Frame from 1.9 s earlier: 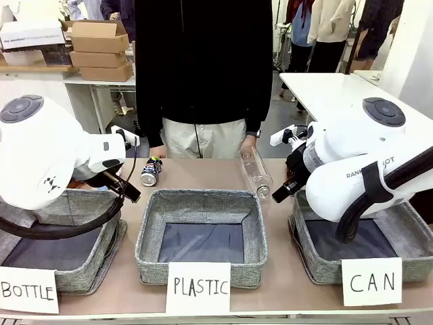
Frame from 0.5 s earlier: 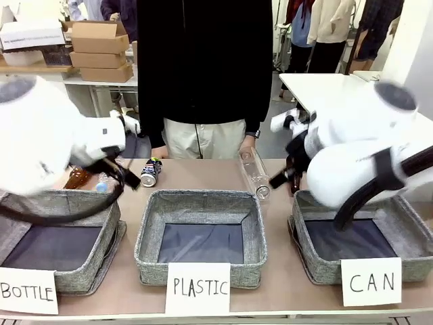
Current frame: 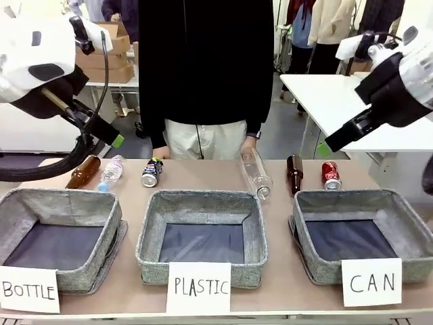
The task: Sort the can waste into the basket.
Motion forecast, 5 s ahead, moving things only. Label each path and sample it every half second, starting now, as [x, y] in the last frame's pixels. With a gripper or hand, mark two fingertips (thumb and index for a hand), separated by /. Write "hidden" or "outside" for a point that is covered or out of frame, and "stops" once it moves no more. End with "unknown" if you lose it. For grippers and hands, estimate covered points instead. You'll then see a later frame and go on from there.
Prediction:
brown glass bottle: [83, 173] [83, 173] [83, 173] [83, 173] [83, 173] [107, 137] [147, 79] [187, 20] [72, 165] [56, 231] [61, 243]
hand on the left: [168, 162]/[163, 169] [167, 160]/[162, 167] [167, 159]/[162, 167] [168, 146]/[166, 153] [120, 160]/[103, 164] [120, 135]/[98, 137] [159, 80]/[144, 81] [198, 26]/[191, 25] [94, 159]/[61, 165] [73, 220]/[37, 233] [124, 153]/[117, 162]
robot's left gripper: [117, 141]/[86, 119] [119, 134]/[92, 126] [51, 90]/[45, 122] [46, 78]/[45, 117] [38, 77]/[38, 117] stops
robot's right gripper: [346, 133]/[318, 149] [338, 143]/[313, 145] [430, 160]/[419, 125] outside outside/[432, 129] outside/[432, 127] [415, 154]/[383, 137] [390, 161]/[355, 156] [375, 163]/[343, 153] [340, 163]/[314, 154] [350, 176]/[323, 172]

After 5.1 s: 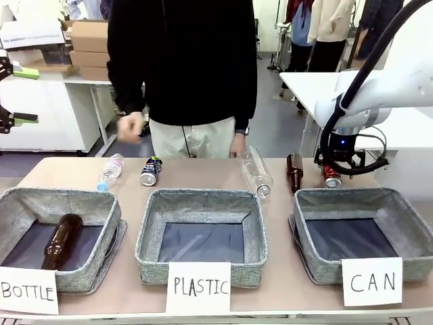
small plastic bottle with blue cap: [111, 173] [111, 173] [111, 173] [111, 173] [111, 173] [114, 158] [146, 88] [185, 20] [184, 105] [188, 232] [194, 239]
crushed red cola can: [332, 175] [334, 175] [334, 175] [355, 173] [382, 169] [389, 182] [375, 204] [369, 219] [361, 240] stops
hand on the left: [137, 134]/[137, 142] [147, 156]/[144, 163] [149, 161]/[144, 168] [140, 159]/[130, 165] [130, 157]/[112, 161] [127, 149]/[104, 150] [158, 92]/[142, 91] [196, 25]/[188, 26] [195, 102]/[179, 111] [197, 203]/[175, 222] [188, 188]/[173, 203]
robot's right gripper: [349, 178]/[322, 174] [345, 181]/[323, 177] [340, 182]/[326, 179] [341, 175]/[327, 172] [381, 153]/[363, 149] [392, 187]/[381, 189] [372, 208]/[363, 212] [374, 205]/[364, 211] [380, 195]/[362, 203] [372, 192]/[354, 192] [395, 141]/[399, 104]

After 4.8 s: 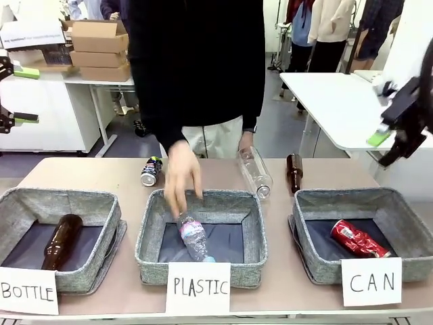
brown glass bottle: [294, 174] [294, 174] [294, 174] [294, 174] [294, 174] [294, 174] [295, 173] [276, 141] [222, 63] [201, 32] [202, 30]
hand on the left: [200, 197]/[183, 215] [169, 174]/[159, 185] [151, 162]/[146, 168] [152, 164]/[147, 170] [156, 162]/[151, 169] [166, 161]/[162, 168] [167, 160]/[162, 167] [167, 160]/[163, 167] [168, 160]/[163, 167] outside outside
hand on the right: [239, 151]/[244, 158] [231, 155]/[236, 161] [226, 157]/[231, 163] [228, 157]/[233, 164] [230, 157]/[235, 162] [253, 154]/[264, 157] [285, 159]/[305, 161] [267, 141]/[283, 142] [217, 66]/[226, 62] [197, 34]/[203, 28] [198, 32]/[204, 26]
robot's left gripper: [39, 77]/[38, 117] [39, 77]/[39, 117] [40, 77]/[39, 117] [40, 77]/[39, 117] [40, 77]/[39, 117] [58, 85]/[47, 118] [124, 122]/[101, 135] [135, 131]/[112, 144] [154, 157]/[131, 166] [167, 169]/[143, 176] [162, 175]/[159, 176]
robot's right gripper: [383, 163]/[373, 141] [383, 118]/[402, 73] [392, 124]/[407, 79] stops

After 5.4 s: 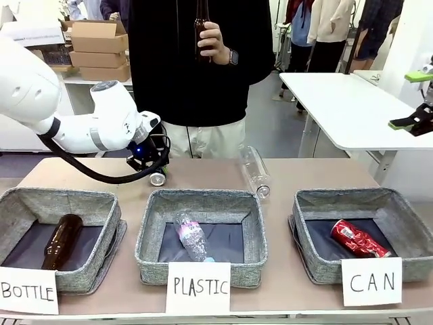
black Pepsi can: [158, 171] [146, 149] [115, 131] [104, 136] [101, 146] [199, 170] [319, 200] [338, 193] [357, 187] [354, 217] [342, 249]
brown glass bottle: [203, 29] [204, 29] [204, 29] [203, 28] [202, 26] [201, 25] [200, 24] [111, 129] [22, 234] [38, 242] [38, 242]
hand on the left: outside [168, 161]/[163, 168] [169, 162]/[164, 168] [168, 159]/[163, 166] [168, 157]/[162, 164] [186, 101]/[180, 104] [208, 30]/[202, 28] [126, 124]/[104, 128] [43, 219]/[6, 227] [37, 214]/[9, 226] outside
hand on the right: [199, 30]/[205, 24] [199, 29]/[205, 23] [200, 30]/[204, 24] [199, 29]/[204, 23] [198, 27]/[204, 21] [198, 26]/[204, 20] [198, 26]/[204, 20] outside outside [235, 147]/[240, 155] [236, 150]/[241, 157]
robot's left gripper: [165, 172]/[152, 175] [156, 159]/[145, 162] [122, 119]/[109, 124] [102, 162]/[89, 164] [113, 147]/[99, 150] [181, 159]/[167, 160] [326, 207]/[312, 197] [367, 209]/[355, 197] [366, 192]/[355, 179] [370, 208]/[352, 187] [371, 210]/[346, 182]

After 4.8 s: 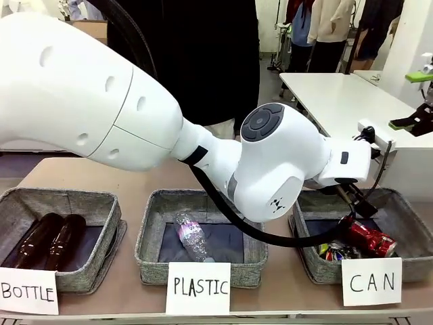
large clear plastic bottle: hidden hidden [256, 172] [256, 172] [256, 172] [256, 172] [239, 127] [219, 71] [203, 48] [208, 158] [211, 229]
hand on the left: outside [154, 160]/[148, 167] [155, 160]/[150, 167] [151, 160]/[145, 167] [154, 161]/[148, 167] [162, 161]/[156, 168] [164, 161]/[159, 168] [165, 160]/[160, 167] [166, 160]/[160, 166] [161, 158]/[156, 165] [159, 158]/[153, 165]
hand on the right: [236, 150]/[241, 157] outside [227, 157]/[232, 163] [224, 156]/[229, 162] [225, 156]/[231, 162] [229, 155]/[236, 158] [217, 116]/[231, 114] [202, 68]/[223, 60] [192, 49]/[218, 40] [202, 148]/[226, 159] [219, 181]/[236, 200]
robot's left gripper: [371, 210]/[347, 182] [367, 208]/[342, 180] [266, 184]/[243, 164] [102, 119]/[79, 131] [39, 88]/[43, 124] stops

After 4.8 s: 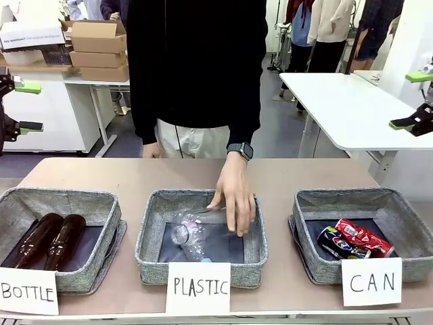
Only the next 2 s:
small plastic bottle with blue cap: [192, 239] [178, 240] stops
large clear plastic bottle: [210, 225] [211, 234] stops
hand on the left: [158, 157]/[153, 165] [160, 159]/[154, 167] [155, 160]/[150, 167] [151, 161]/[146, 168] [147, 161]/[143, 168]
hand on the right: [208, 207]/[231, 230] [236, 143]/[242, 154] [233, 148]/[239, 157] [230, 154]/[235, 161] [227, 158]/[233, 164]

